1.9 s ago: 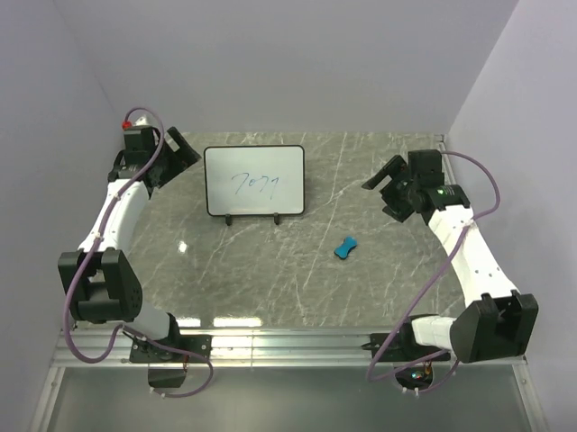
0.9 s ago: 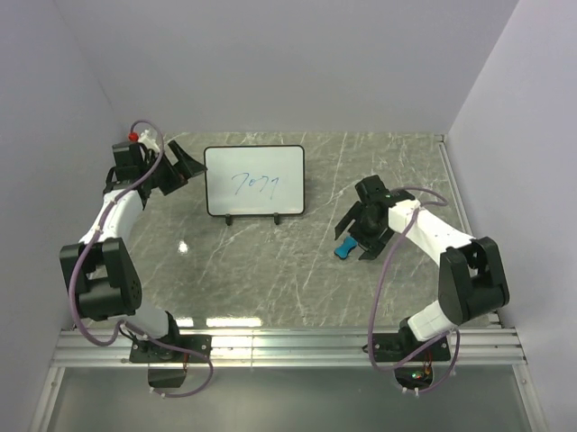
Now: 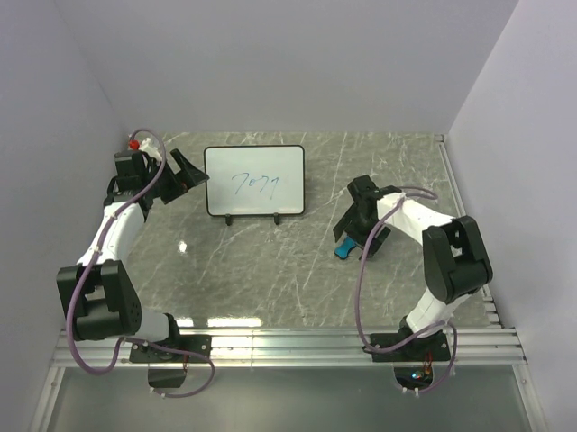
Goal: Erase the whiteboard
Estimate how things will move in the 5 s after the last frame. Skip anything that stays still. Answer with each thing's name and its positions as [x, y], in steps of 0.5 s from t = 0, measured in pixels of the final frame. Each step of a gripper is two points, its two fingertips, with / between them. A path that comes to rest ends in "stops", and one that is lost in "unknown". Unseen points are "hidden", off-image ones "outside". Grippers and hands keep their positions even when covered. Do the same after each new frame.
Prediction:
blue bone-shaped eraser: [345, 247] [345, 247] [344, 247] [324, 200] [318, 198] [317, 197] [317, 194] [291, 177] [254, 188] [243, 188] [264, 183]
robot's left gripper: [187, 189]/[207, 175] [186, 187]/[207, 174] [185, 187]/[206, 175] [179, 187]/[199, 173] [194, 177]/[206, 164] [210, 170]/[217, 160] [220, 190]/[227, 182] [226, 207]/[231, 203] [236, 205]/[238, 204] [237, 209]/[239, 208] [237, 210]/[239, 210]
robot's right gripper: [338, 241]/[360, 257] [338, 239]/[354, 248] [342, 245]/[346, 247] [326, 201]/[327, 201] [306, 185]/[308, 186] [318, 191]/[322, 193] [316, 188]/[320, 190] [292, 173]/[296, 174] [250, 186]/[253, 187] [240, 184]/[244, 186] [264, 186]/[268, 188]

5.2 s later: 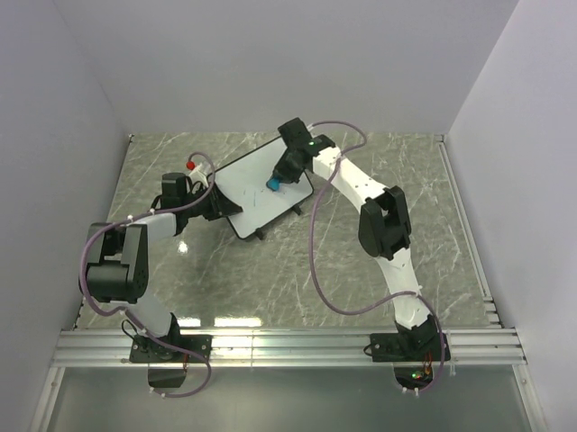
blue bone-shaped eraser: [277, 181] [282, 175] [253, 194] [244, 198] [238, 191] [246, 195] [263, 206] [283, 195] [309, 176] [277, 175] [264, 182]
robot's right gripper: [277, 177]/[280, 180] [286, 170]/[289, 173] [243, 197]/[246, 200] [240, 197]/[244, 199] [238, 192]/[241, 195] [231, 183]/[234, 186] [262, 202]/[265, 204] [282, 192]/[285, 194] [308, 174]/[311, 177] [266, 170]/[269, 173] [253, 179]/[256, 183]

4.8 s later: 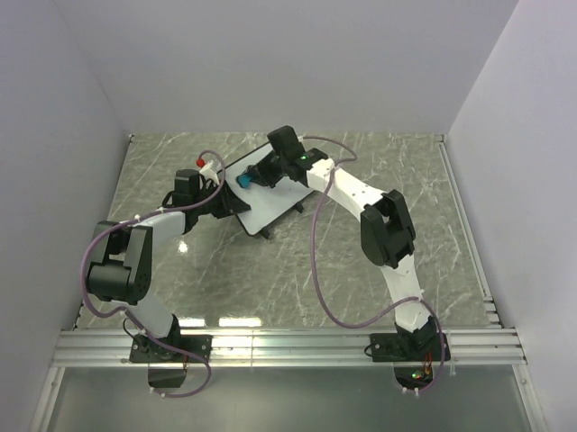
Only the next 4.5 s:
blue bone-shaped eraser: [248, 178] [295, 190] [285, 176] [276, 169] [292, 188] [305, 189] [331, 190] stops
robot's left gripper: [247, 210]/[249, 209] [249, 208]/[252, 208] [250, 208]/[252, 208] [250, 208]/[253, 207] [250, 208]/[253, 207] [250, 208]/[253, 208] [250, 208]/[253, 208] [237, 225]/[253, 222] [225, 228]/[243, 224] [182, 220]/[204, 211]
robot's right gripper: [247, 176]/[250, 180] [295, 188]/[297, 192] [302, 185]/[304, 189] [273, 165]/[276, 169] [293, 192]/[296, 195] [301, 177]/[305, 180] [332, 180]/[355, 198] [339, 189]/[362, 206] [342, 187]/[366, 205] [342, 185]/[367, 201]

